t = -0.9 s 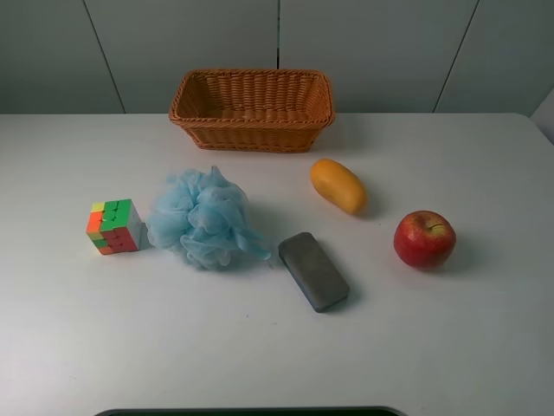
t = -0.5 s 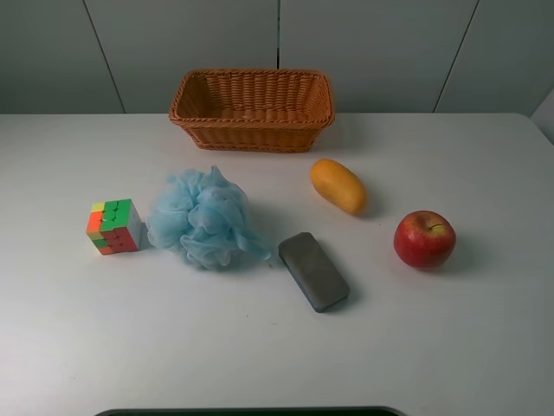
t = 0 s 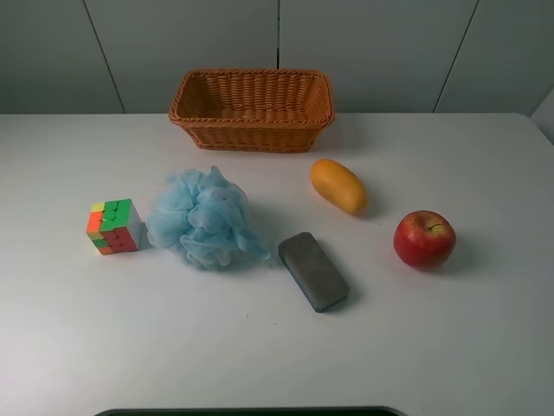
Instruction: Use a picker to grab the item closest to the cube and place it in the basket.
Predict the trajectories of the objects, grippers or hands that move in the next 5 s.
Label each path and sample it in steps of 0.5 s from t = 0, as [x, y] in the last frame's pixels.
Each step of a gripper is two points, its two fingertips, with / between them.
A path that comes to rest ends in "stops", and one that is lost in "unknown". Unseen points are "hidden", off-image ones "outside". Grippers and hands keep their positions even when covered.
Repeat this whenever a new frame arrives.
blue mesh bath sponge: [202, 219] [202, 219] [202, 219] [202, 219] [202, 219] [201, 220] [198, 221] [196, 222] [192, 223] [190, 230] [188, 227]
black robot gripper: outside outside outside outside outside outside outside outside [199, 225]/[196, 205] [188, 231]/[191, 223] [183, 226]/[187, 219]

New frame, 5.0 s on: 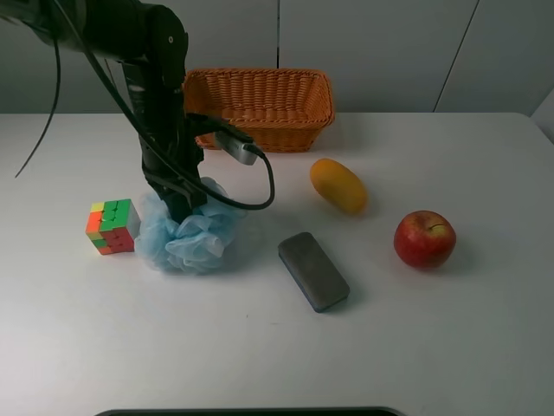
blue mesh bath sponge: [188, 227] [204, 163] [220, 98] [235, 71] [248, 92] stops
black robot gripper: [183, 226]/[187, 219] [202, 165]/[207, 158] [221, 104]/[226, 97] [234, 75]/[239, 66] [239, 85]/[242, 71] [235, 80]/[239, 62] outside outside outside outside outside

